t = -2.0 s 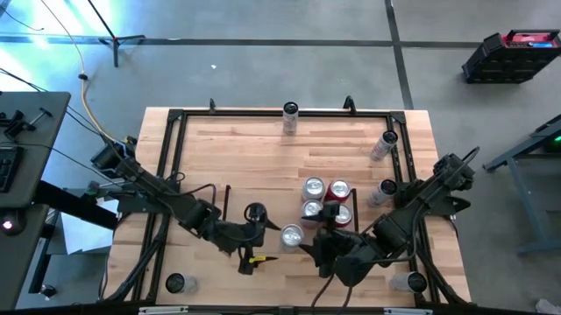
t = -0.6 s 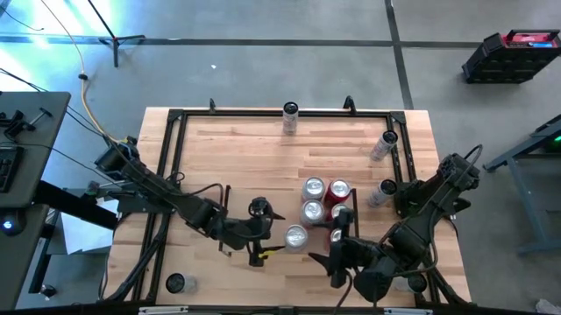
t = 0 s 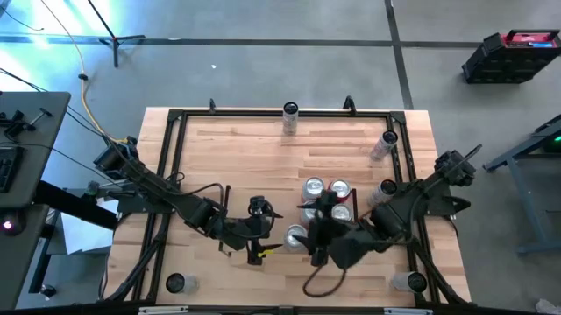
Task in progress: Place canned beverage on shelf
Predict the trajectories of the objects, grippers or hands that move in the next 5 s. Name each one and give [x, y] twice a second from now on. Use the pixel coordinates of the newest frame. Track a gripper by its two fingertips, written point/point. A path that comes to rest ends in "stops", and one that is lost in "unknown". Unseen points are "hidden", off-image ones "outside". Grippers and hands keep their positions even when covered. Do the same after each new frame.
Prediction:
silver soda can: [295, 238] [297, 239] [303, 240] [311, 240] stops
robot's left gripper: [282, 218]/[282, 244] [280, 221]/[279, 247] [280, 222]/[279, 247] [280, 221]/[278, 247] [280, 221]/[278, 247] [280, 222]/[278, 247] [279, 222]/[278, 248] [275, 214]/[273, 241] [248, 162]/[253, 186] [189, 170]/[196, 191] [184, 180]/[189, 202]
robot's right gripper: [293, 234]/[297, 207] [293, 235]/[296, 209] [300, 233]/[304, 207] [308, 235]/[313, 208] [307, 234]/[311, 208] [307, 229]/[312, 203] [309, 227]/[314, 201] [311, 208]/[318, 183] [329, 188]/[337, 161] [328, 190]/[338, 165] [324, 211]/[334, 186]

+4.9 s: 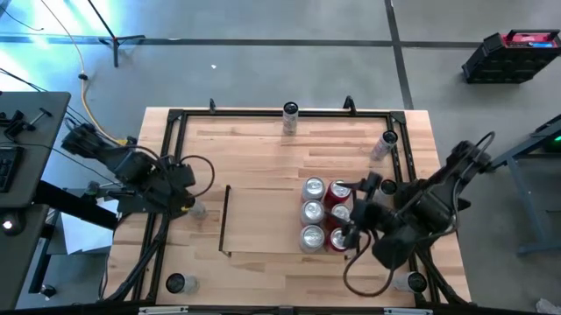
slim white can with black top: [193, 207] [194, 208] [194, 208] [192, 209] [211, 202] [236, 193] [253, 191] [264, 192] [274, 194] [281, 196] [283, 197]
robot's left gripper: [184, 179]/[189, 200] [187, 188]/[190, 210] [188, 193]/[191, 213] [189, 200]/[190, 214] [186, 185]/[186, 200] [227, 176]/[224, 194] [254, 172]/[252, 189] [262, 175]/[261, 192] [270, 179]/[269, 195] [274, 183]/[273, 200] [277, 181]/[276, 200]
robot's right gripper: [325, 209]/[334, 184] [325, 216]/[335, 190] [325, 217]/[335, 191] [323, 220]/[333, 195] [319, 214]/[330, 189] [308, 213]/[319, 187] [304, 221]/[314, 195] [303, 223]/[312, 197] [302, 223]/[312, 197] [302, 225]/[312, 199] [304, 227]/[311, 200]

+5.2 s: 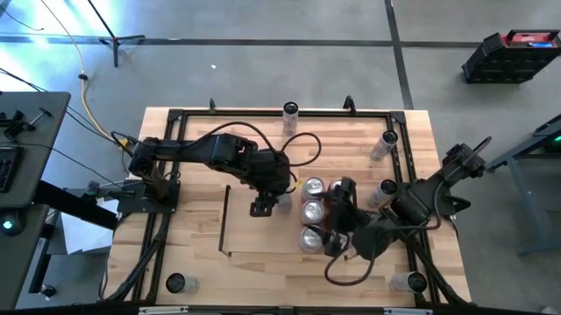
robot's left gripper: [278, 181]/[277, 200] [281, 181]/[279, 200] [282, 178]/[280, 200] [275, 176]/[272, 198] [260, 174]/[257, 200] [260, 177]/[256, 202] [260, 177]/[256, 202] [260, 177]/[256, 202] [259, 180]/[255, 205] stops
robot's right gripper: [304, 223]/[311, 196] [305, 223]/[311, 196] [306, 222]/[312, 195] [308, 212]/[311, 187] [313, 207]/[315, 183] [308, 210]/[309, 187] [312, 198]/[315, 174] [313, 186]/[319, 163] [312, 187]/[317, 164] [309, 188]/[314, 165] [306, 213]/[308, 186]

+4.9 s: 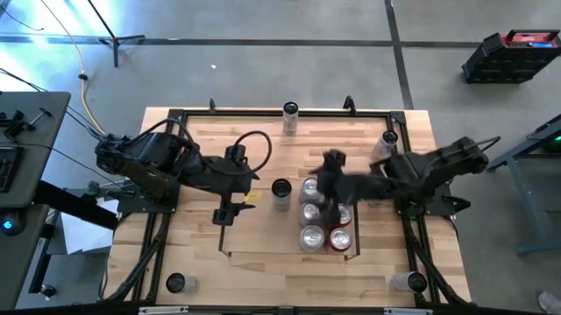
robot's left gripper: [259, 179]/[255, 205] [257, 186]/[253, 212] [255, 190]/[252, 216] [255, 191]/[251, 216] [253, 197]/[249, 223] [254, 202]/[249, 228] [254, 202]/[249, 228] [253, 202]/[249, 228] [253, 204]/[248, 230] [252, 205]/[247, 232] [247, 216]/[241, 242]
robot's right gripper: [304, 200]/[308, 174] [308, 239]/[308, 212] [308, 235]/[308, 209] [306, 235]/[306, 208] [333, 236]/[336, 209] [340, 236]/[344, 209] [338, 237]/[342, 211] [340, 235]/[344, 209] [341, 231]/[346, 205] [340, 236]/[343, 210] [338, 235]/[342, 209]

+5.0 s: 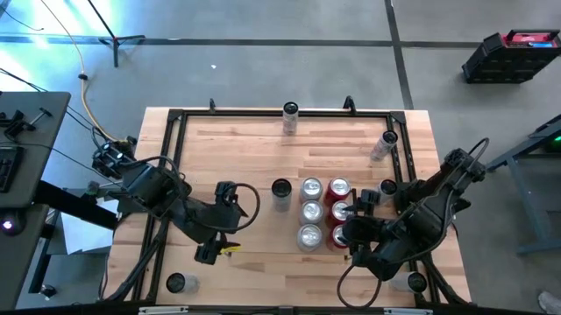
robot's left gripper: [247, 216]/[241, 242] [245, 221]/[238, 248] [219, 239]/[216, 266] [186, 272]/[189, 297] [176, 270]/[186, 290] [172, 271]/[181, 291] [173, 269]/[181, 291] [178, 270]/[181, 294] [177, 266]/[180, 290] [184, 264]/[185, 287] [180, 269]/[186, 291]
robot's right gripper: [338, 235]/[342, 209] [337, 230]/[342, 203] [336, 247]/[342, 217] [332, 293]/[337, 261] [326, 312]/[327, 282] outside/[327, 288] stops

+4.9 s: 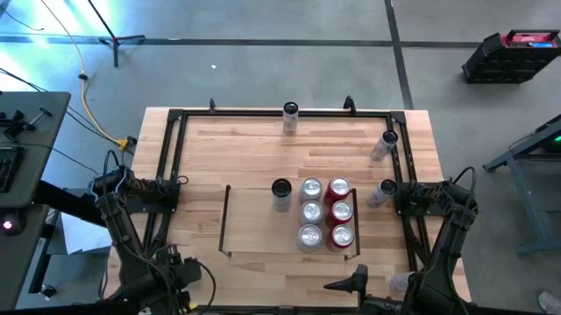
slim white can with black top: hidden [186, 285] hidden hidden [224, 256] [248, 236] [247, 230] [242, 221] [237, 213] stops
robot's left gripper: [181, 267]/[185, 289] [180, 270]/[189, 290] [184, 276]/[190, 292] [177, 276]/[180, 294] [218, 243]/[218, 262] [243, 211]/[242, 229] [244, 218]/[240, 236] [241, 216]/[236, 234] [228, 198]/[224, 216] stops
robot's right gripper: outside/[324, 287] outside/[324, 287] outside/[324, 287] outside/[324, 287] [310, 303]/[311, 274] [309, 302]/[310, 273] [309, 301]/[310, 271] [305, 297]/[308, 267] [302, 298]/[305, 268] [298, 293]/[302, 264] [298, 295]/[302, 265]

